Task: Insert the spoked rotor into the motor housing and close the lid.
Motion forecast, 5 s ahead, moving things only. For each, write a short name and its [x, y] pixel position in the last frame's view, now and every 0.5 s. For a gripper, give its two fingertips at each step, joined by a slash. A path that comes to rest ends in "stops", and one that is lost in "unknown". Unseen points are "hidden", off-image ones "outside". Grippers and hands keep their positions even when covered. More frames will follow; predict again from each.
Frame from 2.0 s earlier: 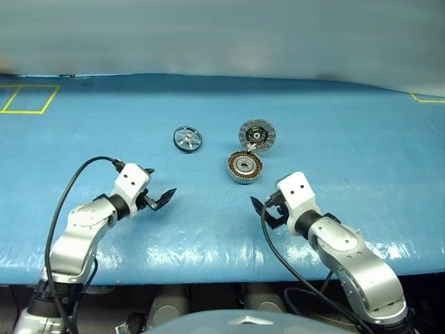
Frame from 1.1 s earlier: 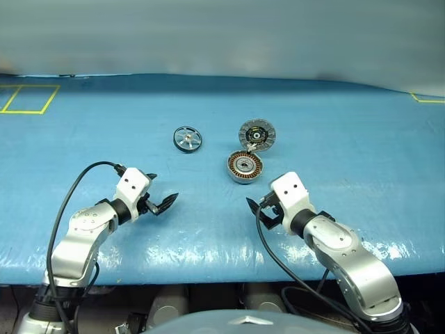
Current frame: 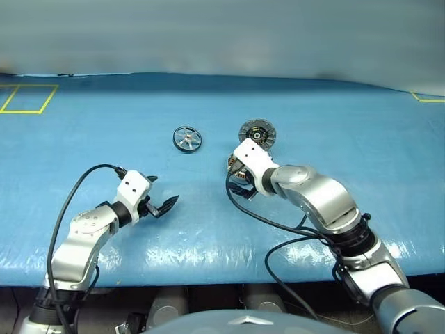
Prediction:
motor housing with copper coils: [245, 167] [241, 166] [241, 166] [240, 166] [232, 169] [215, 185] [203, 197] [197, 200] [200, 200] stops
round hinged metal lid: [257, 135] [254, 134] [254, 134] [253, 134] [245, 136] [228, 151] [216, 161] [206, 164] stops
left gripper: [158, 177]/[179, 195] [159, 180]/[181, 198] [161, 181]/[182, 198] [162, 181]/[183, 199] [163, 182]/[184, 201] [163, 181]/[185, 199] [160, 182]/[181, 200] [156, 184]/[177, 202] [163, 192]/[183, 215] [170, 194]/[190, 219] [173, 195]/[193, 220]
right gripper: [228, 184]/[248, 164] [225, 183]/[245, 161] [222, 180]/[243, 158] [220, 178]/[241, 158] [219, 177]/[235, 163] [201, 194]/[217, 178] [188, 209]/[205, 190] [180, 219]/[204, 191] [213, 197]/[236, 175] [259, 185]/[283, 181] [271, 186]/[284, 185]

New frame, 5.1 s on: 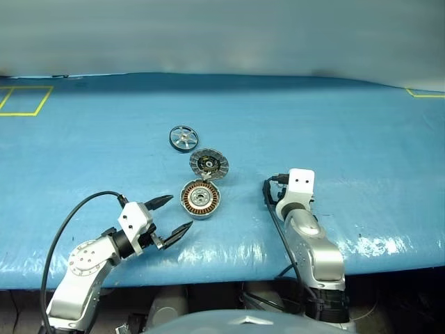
right gripper: [271, 187]/[282, 185] [254, 186]/[262, 183] [229, 185]/[237, 180] [207, 189]/[213, 184] [198, 196]/[203, 191] [196, 198]/[204, 191] [192, 201]/[205, 190] [191, 202]/[205, 189] [195, 195]/[203, 189] [195, 197]/[202, 191] [194, 198]/[200, 192]

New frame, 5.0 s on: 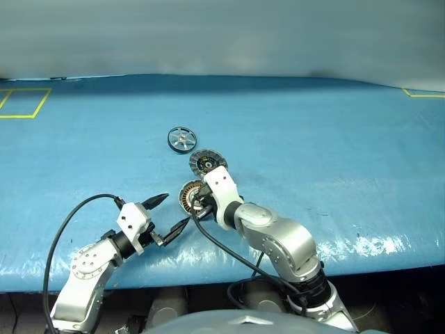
left gripper: [169, 194]/[190, 217] [169, 194]/[190, 217] [163, 190]/[184, 212] [156, 185]/[178, 206] [151, 164]/[172, 186] [162, 130]/[177, 151] [177, 125]/[183, 140] [177, 128]/[181, 142] [178, 129]/[182, 142] [182, 131]/[185, 142] [180, 138]/[181, 145]
right gripper: [194, 198]/[200, 192] [195, 198]/[200, 193] [195, 198]/[199, 194] [195, 198]/[197, 195] [203, 198]/[205, 195] [219, 196]/[221, 193] stops

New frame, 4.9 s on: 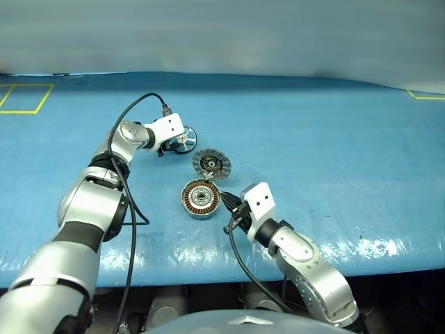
spoked rotor: [183, 139] [179, 143] [175, 147] [171, 161] [168, 187] [168, 193] [169, 194] stops
left gripper: [180, 137]/[181, 145] [177, 141]/[178, 147] [173, 145]/[173, 150] [167, 158]/[167, 165] [163, 182]/[163, 192] [163, 183]/[163, 199] [164, 177]/[166, 201] [163, 184]/[166, 210] [164, 184]/[168, 205] [165, 186]/[168, 204] [164, 191]/[165, 202]
right gripper: [219, 194]/[221, 191] [220, 194]/[222, 191] [221, 193]/[223, 191] [217, 194]/[220, 191] [211, 196]/[213, 193] [210, 196]/[212, 193] [210, 196]/[212, 193] [210, 196]/[212, 194] [212, 197]/[214, 195] stops

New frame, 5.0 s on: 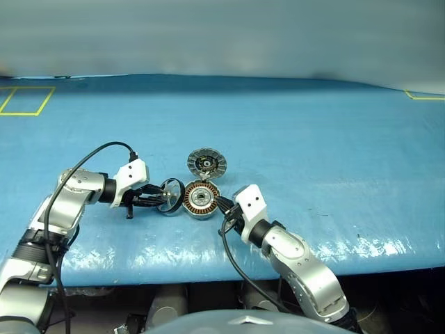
spoked rotor: [171, 196] [156, 193] [181, 198] [197, 198] [198, 195] [198, 193] [197, 193] [201, 198] stops
left gripper: [164, 191]/[165, 202] [151, 190]/[152, 200] [175, 192]/[175, 204] [190, 191]/[190, 203] [192, 188]/[191, 200] [193, 185]/[193, 198] [190, 185]/[190, 199] [194, 184]/[194, 206] [198, 182]/[198, 200] [185, 168]/[186, 174] [186, 192]/[187, 196]
right gripper: [214, 198]/[216, 196] [218, 200]/[220, 198] [221, 204]/[223, 202] [222, 207]/[224, 205] [222, 207]/[225, 205] [223, 207]/[225, 205] [223, 205]/[225, 203] [224, 205]/[226, 203] [226, 203]/[229, 201] [232, 192]/[235, 190] [237, 152]/[240, 150]

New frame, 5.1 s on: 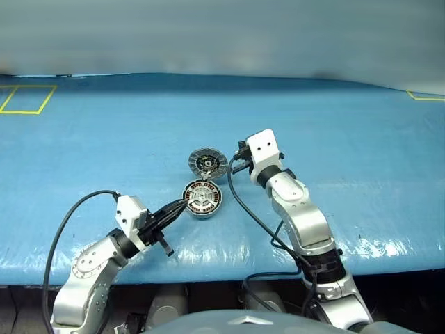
round hinged metal lid: [208, 163] [206, 164] [204, 171] [200, 195] stops
left gripper: [186, 199]/[188, 202] [183, 211]/[185, 213] [181, 218]/[184, 220] [181, 220]/[183, 222] [180, 221]/[182, 223] [178, 220]/[181, 222] [178, 219]/[181, 221] [179, 220]/[182, 222] [181, 220]/[184, 223] stops
right gripper: [238, 143]/[241, 141] [219, 142]/[221, 139] [200, 159]/[201, 156] [186, 193]/[187, 190] [184, 201]/[191, 192] [187, 204]/[204, 185] stops

